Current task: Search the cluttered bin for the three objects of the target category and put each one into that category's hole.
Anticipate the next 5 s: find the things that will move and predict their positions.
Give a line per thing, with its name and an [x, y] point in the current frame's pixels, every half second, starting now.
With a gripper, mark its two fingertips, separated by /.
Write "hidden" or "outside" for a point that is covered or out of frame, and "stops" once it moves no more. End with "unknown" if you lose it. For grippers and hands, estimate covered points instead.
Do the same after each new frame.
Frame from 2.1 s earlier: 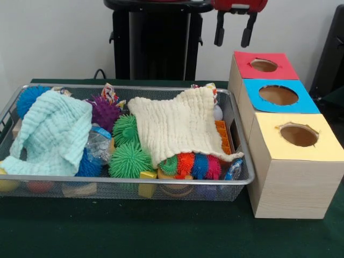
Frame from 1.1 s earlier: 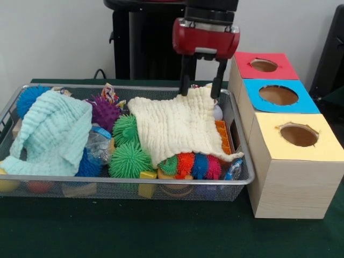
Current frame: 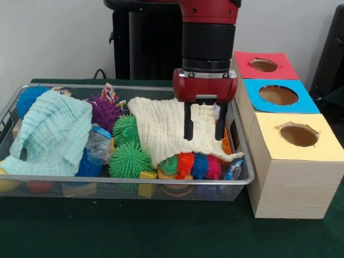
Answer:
gripper: [218, 142]/[196, 142] [231, 147]/[210, 149] [243, 154]/[221, 156] [242, 158]/[220, 160] [242, 163]/[220, 165] [242, 167]/[221, 170] [246, 172]/[225, 174] [246, 173]/[226, 175] [246, 175]/[225, 177] [245, 175]/[225, 177] [241, 175]/[220, 177]

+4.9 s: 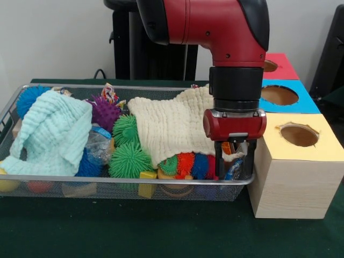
crushed plastic bottle with blue label: [232, 173] [232, 174] [230, 175] [225, 177] [221, 177] [218, 171] [217, 158] [217, 154] [217, 153] [217, 151] [216, 147]
cream cloth: [178, 126] [178, 126] [178, 126] [177, 127] [176, 127] [176, 126] [175, 123] [174, 123] stops
multicoloured spiky caterpillar toy: [190, 166] [190, 166] [189, 166] [183, 166] [182, 166] [181, 164] [180, 161] [180, 161] stops
orange toy brick: [223, 140] [223, 140] [223, 141] [225, 144] hidden hidden [228, 134] stops
gripper: [244, 176]/[223, 178] [238, 175]/[217, 176] [236, 177]/[216, 178] [233, 181]/[214, 184] [231, 185]/[211, 187] [228, 179]/[208, 182] [225, 162]/[207, 165] [225, 161]/[207, 164] [225, 160]/[207, 163] [225, 156]/[207, 159] [225, 152]/[206, 155]

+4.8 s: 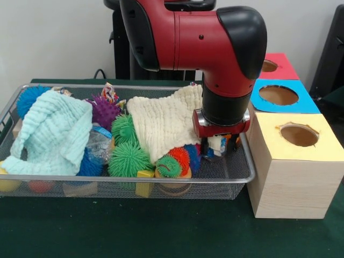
crushed plastic bottle with blue label: [217, 148] [216, 144] [218, 141] [222, 141] [222, 140] [219, 137] [204, 123] [198, 107] [234, 98] [267, 89] [281, 84]
cream cloth: [174, 121] [173, 119] [174, 119] [175, 120] [175, 120] [172, 120] [162, 120] [158, 121] [173, 118] [195, 114] [209, 114]
multicoloured spiky caterpillar toy: [180, 159] [180, 158] [181, 158] [182, 160] [182, 160] [182, 159] [183, 157] [183, 157] [185, 158] [194, 161] [212, 172]
orange toy brick: [228, 133] [228, 131] [228, 131] [228, 131] [228, 131] [225, 136] [218, 145] [216, 147] stops
gripper: [225, 154]/[207, 157] [224, 150]/[206, 153] [229, 146]/[211, 149] [222, 149]/[219, 149] [222, 149]/[218, 150] [221, 149]/[218, 149] [210, 136]/[206, 137] [192, 120]/[188, 121] [233, 110]/[229, 111] [271, 98]/[267, 100] [286, 93]/[282, 95]

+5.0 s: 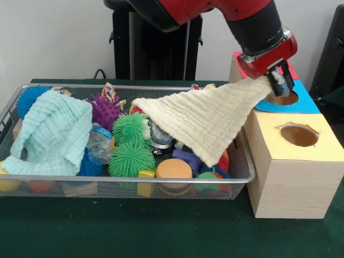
crushed plastic bottle with blue label: [281, 84] [292, 89] [295, 91] [293, 91] [291, 91] [291, 91] [290, 91] [286, 97] hidden hidden hidden
gripper: [286, 93]/[283, 95] [298, 102]/[295, 105] [299, 102]/[296, 104] [299, 102]/[293, 106] [299, 102]/[285, 110] [298, 101]/[284, 109] [298, 101]/[284, 108] [292, 98]/[278, 105] [271, 90]/[256, 95] [260, 83]/[243, 86] [238, 104]/[222, 108]

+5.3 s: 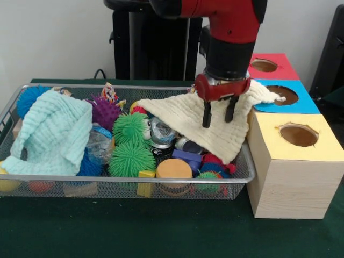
cream cloth: [212, 116] [207, 119] [205, 119] [205, 119] [205, 119] [204, 119] [203, 117] stops
crushed silver can: [190, 142] [183, 141] [182, 139] stops
gripper: [223, 127]/[208, 132] [216, 137]/[201, 142] [214, 137]/[205, 140] [211, 137]/[211, 137] [217, 135]/[204, 140] [218, 136]/[202, 141] [209, 119]/[194, 125] [189, 106]/[172, 110] [185, 134]/[169, 138] [191, 143]/[175, 148] [196, 146]/[181, 151]

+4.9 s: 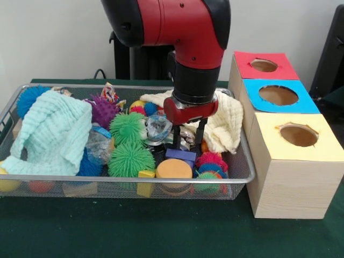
gripper: [195, 146]/[179, 151] [196, 145]/[181, 150] [192, 140]/[178, 145] [184, 132]/[168, 135] [181, 137]/[166, 141] [183, 148]/[168, 152] [183, 149]/[169, 153] [184, 145]/[169, 149] [180, 138]/[166, 141] [177, 136]/[162, 139] [173, 135]/[158, 138]

